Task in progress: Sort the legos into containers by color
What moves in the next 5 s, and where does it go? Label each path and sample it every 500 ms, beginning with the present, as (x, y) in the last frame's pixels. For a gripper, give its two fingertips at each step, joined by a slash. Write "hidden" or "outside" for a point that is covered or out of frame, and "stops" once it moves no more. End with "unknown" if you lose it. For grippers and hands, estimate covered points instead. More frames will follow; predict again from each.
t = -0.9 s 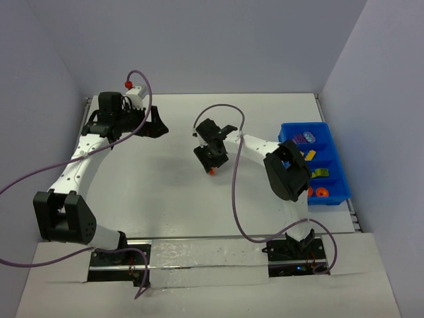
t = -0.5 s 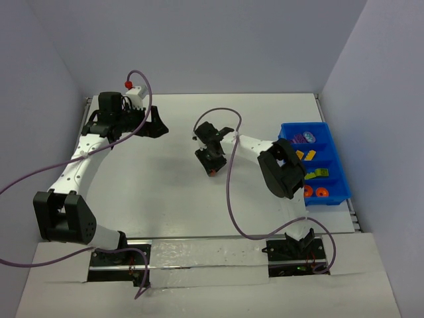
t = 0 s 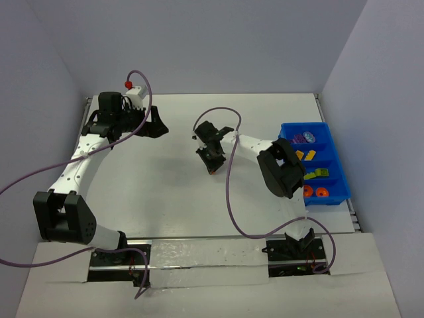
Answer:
small orange lego piece: (213, 172) (214, 172) hidden hidden (310, 186) (309, 190) (309, 190) hidden (309, 190) stops
robot's right gripper: (210, 173)/(213, 171) (213, 172)/(215, 170) (269, 159)/(271, 158) (309, 176)/(312, 176) (310, 186)/(314, 185) (302, 178)/(317, 175) (235, 157)/(245, 152) (205, 162)/(216, 160) (205, 166)/(216, 164) (207, 166)/(216, 166) (212, 167)/(215, 166)

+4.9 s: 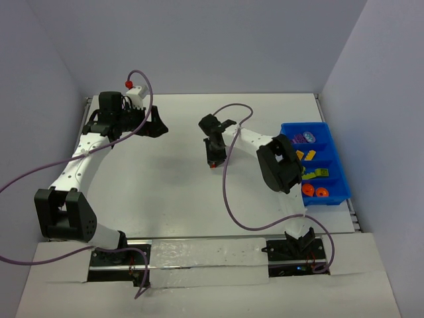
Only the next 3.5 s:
small orange square lego: (213, 166) (220, 166) hidden hidden (309, 187) (309, 188) (309, 188) hidden
robot's left gripper: (151, 126)/(168, 129) (151, 126)/(168, 129) (154, 125)/(170, 130) (159, 126)/(175, 131) (159, 126)/(175, 131) (159, 127)/(175, 132) (142, 126)/(159, 128) (133, 132)/(152, 133)
robot's right gripper: (211, 167)/(215, 166) (220, 164)/(223, 163) (281, 152)/(284, 151) (310, 181)/(313, 180) (308, 187)/(311, 187) (298, 178)/(320, 174) (233, 124)/(252, 116) (208, 138)/(227, 129)

